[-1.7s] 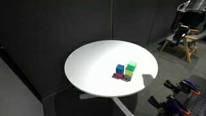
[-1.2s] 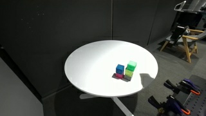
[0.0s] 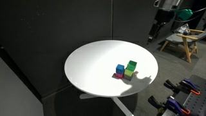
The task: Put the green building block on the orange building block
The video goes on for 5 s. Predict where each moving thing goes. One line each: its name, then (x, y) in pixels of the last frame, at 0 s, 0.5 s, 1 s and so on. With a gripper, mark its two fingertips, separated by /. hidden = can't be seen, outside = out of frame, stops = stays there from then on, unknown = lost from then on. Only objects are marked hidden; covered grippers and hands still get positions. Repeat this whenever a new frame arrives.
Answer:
gripper: (155, 39)/(150, 42) (147, 40)/(141, 45) (143, 46)/(139, 51) (142, 51)/(138, 57) (137, 55)/(133, 61) (136, 57)/(133, 63) (136, 57)/(133, 63) (136, 57)/(133, 63) (136, 57)/(133, 63) (135, 58)/(132, 64) (135, 59)/(131, 65)

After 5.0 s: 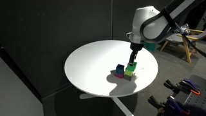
green building block: (132, 66) (132, 66) (131, 66) (131, 64) (130, 62) (130, 59) (132, 55) (135, 50) (137, 48) (134, 50) (132, 53)
gripper: (135, 59)/(131, 65) (134, 59)/(131, 65) (134, 60)/(131, 66) (133, 63)/(131, 67) (131, 62)/(130, 65) (131, 57)/(129, 60) (134, 51)/(131, 54) (138, 47)/(134, 49) (139, 47)/(135, 49) (136, 49)/(132, 51) (134, 51)/(131, 53)

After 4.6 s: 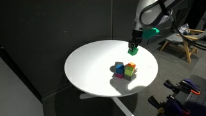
green building block: (133, 51) (132, 53) (132, 55) (132, 56) (132, 57) (133, 58) (134, 60) stops
gripper: (135, 49)/(132, 51) (134, 52)/(130, 53) (134, 54)/(130, 55) (134, 55)/(131, 57) (134, 55)/(131, 57) (135, 57)/(132, 59) (136, 58)/(132, 60) stops

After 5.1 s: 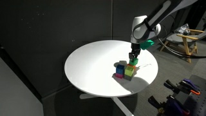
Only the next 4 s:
gripper: (136, 59)/(132, 61) (137, 58)/(131, 61) (136, 60)/(130, 64) (135, 57)/(129, 61) (136, 50)/(130, 54) (139, 49)/(133, 54) (142, 47)/(137, 52) (146, 45)/(140, 50) (149, 43)/(142, 47)

